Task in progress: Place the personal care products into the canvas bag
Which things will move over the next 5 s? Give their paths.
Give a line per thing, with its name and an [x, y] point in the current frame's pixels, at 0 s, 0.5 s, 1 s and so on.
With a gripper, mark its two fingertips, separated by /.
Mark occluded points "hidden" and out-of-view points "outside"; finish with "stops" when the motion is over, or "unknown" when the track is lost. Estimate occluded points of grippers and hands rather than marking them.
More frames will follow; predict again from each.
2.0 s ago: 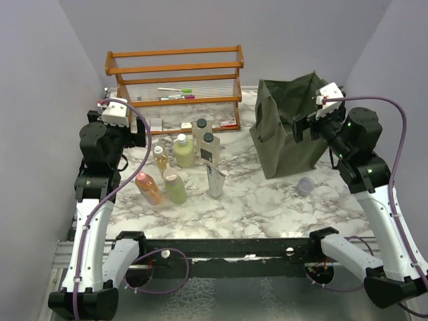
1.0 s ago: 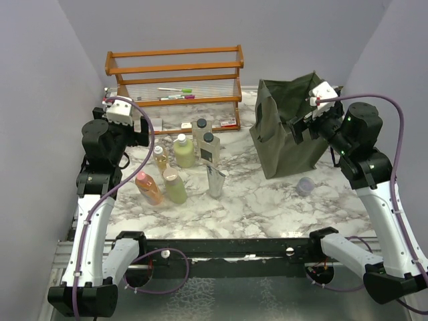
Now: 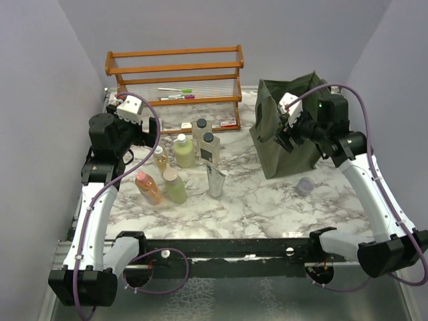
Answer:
olive green canvas bag: [290, 125] [292, 123] [290, 130] [292, 135] stops
clear square bottle with black cap and label: [209, 150] [209, 150] [209, 150] [209, 150] [209, 150] [209, 150] [209, 150] [209, 150] [219, 153] [222, 154] [223, 155]
robot's left gripper: [133, 118]/[159, 127] [136, 118]/[161, 128] [136, 118]/[161, 128] [136, 119]/[161, 129] [137, 121]/[162, 131] [118, 114]/[146, 118] [111, 116]/[139, 117] [116, 117]/[142, 118] stops
robot's right gripper: [274, 138]/[286, 121] [285, 131]/[288, 127] [282, 143]/[283, 141] [282, 153]/[284, 149] [272, 139]/[285, 117] [225, 121]/[235, 97] [205, 140]/[211, 119] [207, 151]/[211, 138] [218, 152]/[223, 142] [221, 157]/[233, 142] [228, 163]/[233, 139]

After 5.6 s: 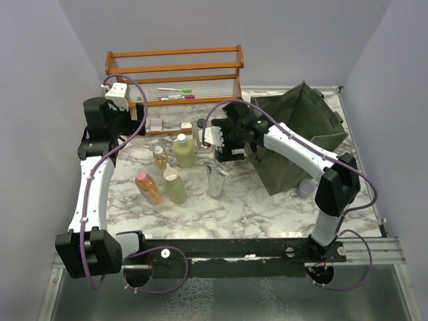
clear square bottle with black cap and label: [224, 155] [224, 155] [225, 155] [225, 155] [225, 156] [225, 156] [226, 158] [227, 159] [226, 159] [225, 155] [223, 126]
robot's left gripper: [119, 117]/[145, 120] [119, 117]/[145, 120] [119, 117]/[145, 120] [121, 118]/[146, 121] [121, 119]/[147, 123] [123, 120]/[148, 124] [123, 121]/[148, 124] [123, 121]/[148, 124] [125, 121]/[149, 125] [125, 120]/[150, 124] [129, 114]/[154, 119]
robot's right gripper: [229, 156]/[225, 131] [230, 156]/[222, 132] [230, 155]/[218, 132] [229, 156]/[215, 136] [229, 155]/[216, 138] [227, 157]/[219, 138] [226, 162]/[219, 143] [226, 163]/[220, 143] [225, 161]/[221, 144] [223, 157]/[222, 139] [217, 127]/[222, 107]

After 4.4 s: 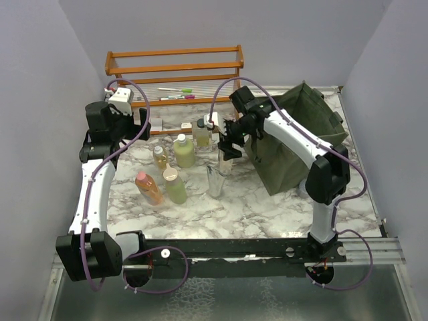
clear square bottle with black cap and label: [226, 159] [223, 133] [230, 103] [256, 91] [293, 92] [299, 113] [296, 118] [290, 118] [284, 119] [281, 128] [281, 130]
robot's left gripper: [125, 121]/[150, 124] [126, 117]/[151, 122] [142, 106]/[166, 113] [172, 97]/[193, 110] [221, 92]/[236, 112] [248, 117]/[259, 134] [251, 123]/[252, 125] [248, 124]/[248, 124] [246, 118]/[246, 118] [243, 126]/[243, 126] [242, 127]/[243, 128]
robot's right gripper: [223, 159]/[222, 141] [217, 135]/[220, 116] [227, 100]/[239, 79] [252, 82]/[271, 62] [292, 85]/[315, 70] [299, 103]/[320, 92] [296, 107]/[316, 97] [285, 110]/[303, 101] [281, 107]/[299, 99] [277, 117]/[293, 109] [275, 122]/[290, 113]

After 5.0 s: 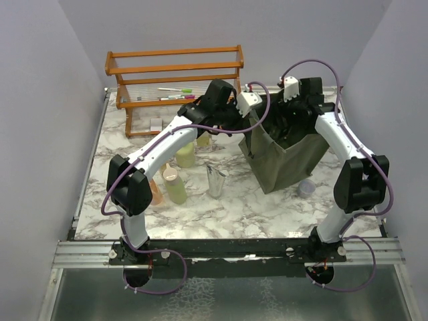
robot's left gripper: [242, 127]/[243, 128] [242, 129]/[242, 129] [241, 131]/[241, 131] [237, 122]/[244, 134] [240, 95]/[248, 112] [256, 81]/[266, 101] [261, 91]/[268, 105] [262, 93]/[262, 94] stops

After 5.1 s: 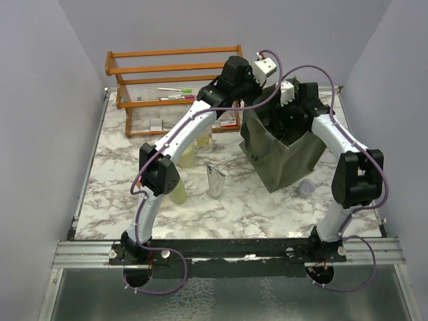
robot's right gripper: [270, 126]/[284, 117] [269, 125]/[283, 117] [269, 125]/[283, 117] [268, 114]/[284, 104] [268, 110]/[285, 100] [273, 115]/[292, 102] [275, 129]/[291, 115] [275, 132]/[293, 118] [276, 140]/[294, 127] [274, 145]/[290, 134] [276, 140]/[281, 137]

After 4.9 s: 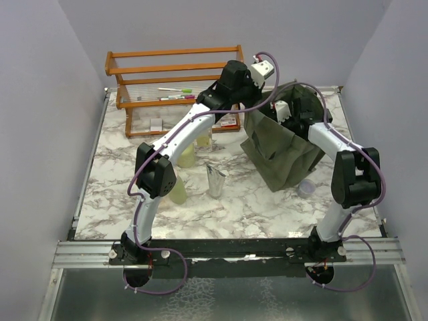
olive green canvas bag: [286, 134] [286, 134] [287, 134] [287, 134] [286, 134] [282, 137] [280, 140] [279, 145] [279, 147] [280, 146] [281, 144]
clear square bottle with black cap and label: hidden [279, 128] [279, 128] [279, 128] [278, 128] [274, 129] [271, 130] [270, 132] [270, 134] hidden hidden
robot's left gripper: [260, 96]/[261, 96] [259, 95]/[260, 95] [259, 95]/[260, 95] [259, 95]/[260, 95] [260, 95]/[260, 95] [257, 110]/[258, 110] [257, 116]/[257, 116] [254, 133]/[255, 134] [253, 135]/[253, 135] [256, 122]/[256, 122] [256, 120]/[256, 121]
robot's right gripper: [276, 143]/[283, 138] [278, 126]/[279, 125] [284, 107]/[285, 106] [286, 100]/[294, 94] [278, 126]/[295, 113] [280, 134]/[294, 122] [278, 159]/[284, 146] [279, 180]/[282, 169] [278, 162]/[289, 145] [274, 136]/[292, 121] [267, 131]/[286, 117]

